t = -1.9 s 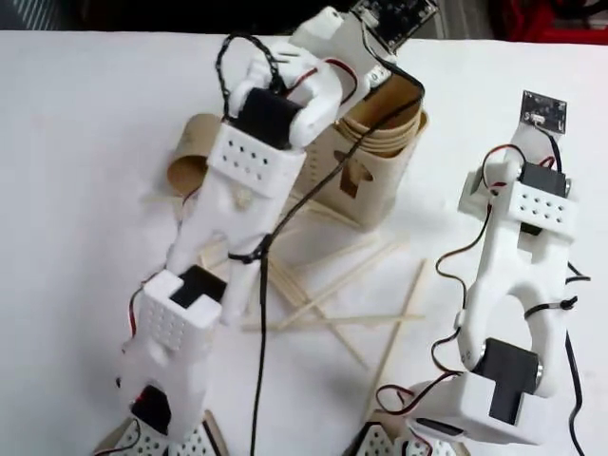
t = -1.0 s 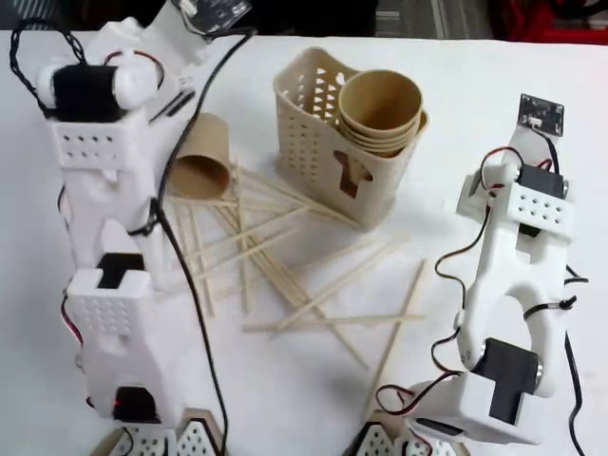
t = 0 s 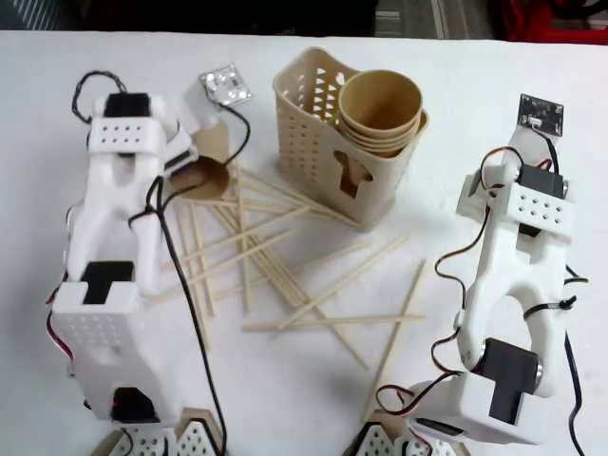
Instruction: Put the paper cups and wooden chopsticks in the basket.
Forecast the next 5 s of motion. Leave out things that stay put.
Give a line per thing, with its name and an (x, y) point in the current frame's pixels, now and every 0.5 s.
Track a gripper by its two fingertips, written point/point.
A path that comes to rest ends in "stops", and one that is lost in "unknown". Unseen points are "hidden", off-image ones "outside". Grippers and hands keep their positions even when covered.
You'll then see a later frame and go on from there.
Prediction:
brown paper cup: (201, 160) (203, 151) (205, 142) (277, 110) (339, 90) (352, 111) (352, 108) (360, 101) (369, 102) (377, 102) (382, 103)
left gripper: (168, 175)/(184, 180) (168, 163)/(181, 169) (168, 151)/(179, 157) (236, 124)/(246, 131) (296, 109)/(306, 116) (313, 127)/(323, 135) (314, 120)/(324, 128) (320, 107)/(332, 116) (319, 103)/(334, 115) (318, 100)/(337, 114) (277, 99)/(298, 115)

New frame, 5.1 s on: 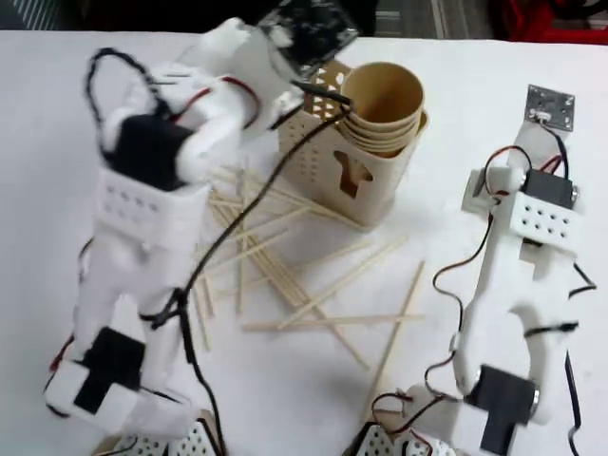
wooden chopstick: (333, 322) (333, 322) (333, 322) (332, 322) (333, 323) (333, 325) (346, 346) (369, 248) (392, 142) hidden hidden
wooden chopstick: (394, 342) (394, 342) (394, 342) (392, 342) (391, 342) (391, 338) (380, 314) (381, 337) (382, 363) (383, 375) (383, 375)
wooden chopstick: (342, 282) (342, 282) (342, 282) (342, 282) (342, 282) (332, 290) stops
left gripper: (263, 100)/(284, 116) (174, 145)/(195, 156) (111, 187)/(132, 194) (103, 222)/(121, 226) (98, 247)/(115, 249) (98, 247)/(115, 249) (99, 249)/(116, 251) (104, 255)/(121, 257) (110, 261)/(126, 264) (113, 265)/(129, 268) (114, 267)/(130, 270)
right gripper: (486, 207)/(498, 210) (477, 216)/(492, 219) (454, 236)/(476, 238) (406, 277)/(439, 275) (373, 308)/(413, 304) (390, 310)/(404, 308) (394, 279)/(404, 278) (398, 201)/(408, 201) (402, 120)/(412, 120) (387, 63)/(405, 61) (355, 28)/(388, 22)

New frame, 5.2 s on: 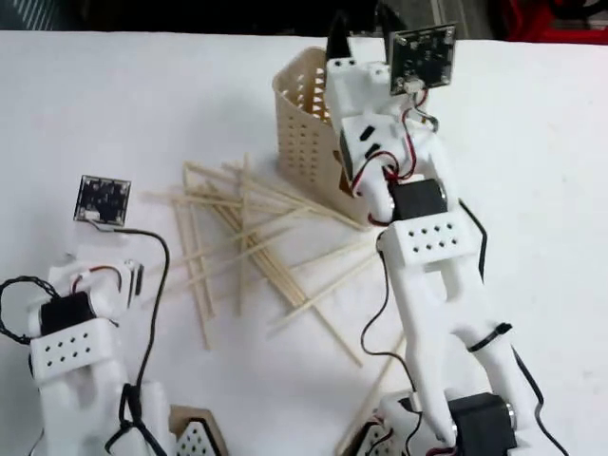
wooden chopstick: (198, 239) (198, 239) (198, 239) (198, 239) (198, 239) (198, 239) (172, 237) (103, 237) hidden hidden hidden
wooden chopstick: (191, 271) (191, 271) (191, 271) (191, 271) (191, 271) (191, 271) (159, 271) (111, 279) stops
wooden chopstick: (228, 240) (228, 240) (228, 240) (228, 240) (228, 240) (228, 240) (219, 238) (204, 246) stops
wooden chopstick: (216, 268) (216, 268) (216, 268) (216, 268) (216, 268) (216, 268) (213, 268) (193, 263) stops
left gripper: (115, 268)/(131, 271) (115, 268)/(131, 271) (110, 255)/(140, 263) (143, 241)/(190, 250) (154, 233)/(195, 240) (165, 224)/(199, 231) (171, 221)/(181, 225) (100, 222)/(109, 225) (126, 156)/(135, 159) (152, 90)/(161, 93) (256, 45)/(264, 48)
right gripper: (340, 11)/(380, 4) (339, 55)/(355, 57) (346, 169)/(359, 168) (379, 218)/(389, 217) stops

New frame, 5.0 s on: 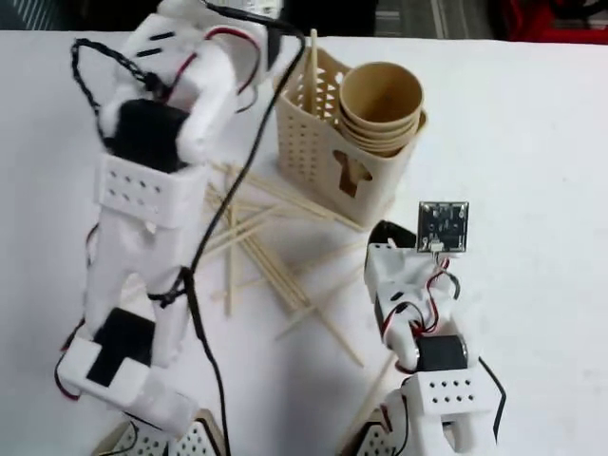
wooden chopstick: (233, 239) (233, 239) (233, 239) (233, 239) (233, 239) (233, 239) (229, 236) (219, 228) stops
wooden chopstick: (204, 246) (204, 246) (204, 246) (204, 246) (204, 246) (204, 246) (201, 245) (193, 243) (181, 226) hidden hidden
wooden chopstick: (193, 263) (193, 263) (193, 263) (193, 263) (193, 263) (193, 262) (191, 258) (186, 253) (175, 235) hidden hidden
left gripper: (256, 45)/(264, 48) (309, 46)/(321, 50) (256, 98)/(276, 110) (214, 155)/(243, 172) (200, 206)/(233, 227) (206, 231)/(234, 253) (208, 235)/(231, 252) (206, 231)/(217, 239) (191, 211)/(200, 219) (234, 109)/(243, 115) (271, 45)/(284, 51)

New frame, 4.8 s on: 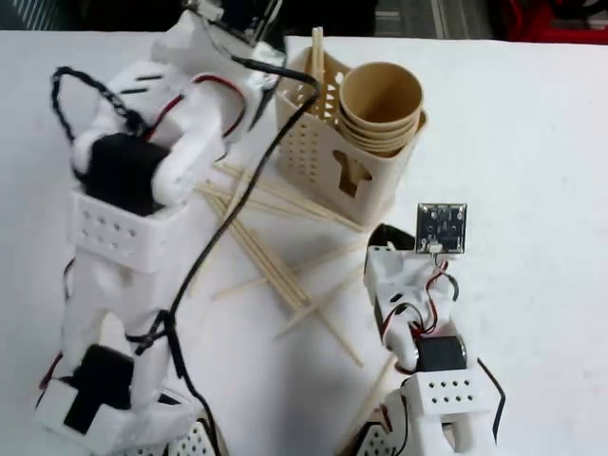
wooden chopstick: (340, 286) (340, 286) (340, 286) (340, 286) (340, 286) (340, 286) (340, 286) (340, 286) (340, 286) (344, 291) (357, 299)
wooden chopstick: (220, 226) hidden hidden (220, 226) (220, 226) (220, 226) (220, 226) (219, 228) (219, 228) (192, 226) (179, 225)
wooden chopstick: (219, 196) (219, 196) (219, 196) (219, 196) (219, 196) (219, 196) (219, 196) (219, 196) (219, 196) (234, 190) (237, 190)
wooden chopstick: (258, 243) (258, 243) (258, 243) (258, 243) (258, 243) (258, 243) (258, 243) (258, 243) (258, 243) (254, 237) (258, 195)
wooden chopstick: (242, 200) (242, 200) (242, 200) (242, 200) (242, 200) (242, 200) (242, 200) (242, 200) (242, 202) (247, 237) (251, 256)
left gripper: (259, 48)/(269, 52) (289, 40)/(307, 48) (307, 33)/(337, 45) (239, 52)/(274, 64) (110, 85)/(164, 101) (88, 141)/(131, 148) (73, 199)/(104, 200) (103, 256)/(123, 254) (107, 268)/(120, 265) stops
right gripper: (377, 225)/(387, 224) (377, 225)/(387, 224) (377, 225)/(387, 224) (377, 224)/(387, 223) (371, 225)/(382, 223) (337, 251)/(355, 242) (300, 268)/(326, 252) (254, 250)/(283, 229) (242, 248)/(270, 226) (250, 241)/(258, 235) (259, 210)/(268, 205)

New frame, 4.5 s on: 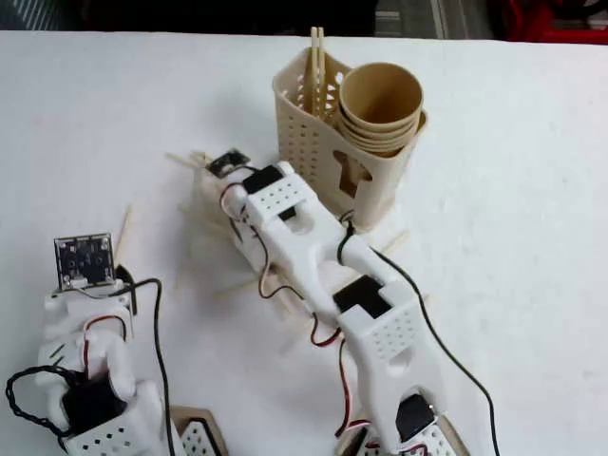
wooden chopstick: (344, 291) (357, 299) (371, 306) (382, 313) stops
wooden chopstick: (192, 226) (179, 225) (167, 225) (157, 224) stops
wooden chopstick: (254, 237) (258, 195) (262, 153) (270, 115) (290, 97) (309, 79) (321, 68) hidden (308, 99) stops
wooden chopstick: (247, 237) (251, 256) (256, 275) (256, 292) (241, 305) (225, 317) (216, 325) stops
right gripper: (250, 241)/(258, 235) (259, 210)/(268, 205) (268, 180)/(277, 175) (278, 147)/(287, 143) (293, 107)/(304, 104) (309, 68)/(320, 65) (312, 76)/(327, 72) (297, 155)/(319, 146) (258, 232)/(282, 216) (241, 264)/(265, 247) (247, 263)/(261, 252)

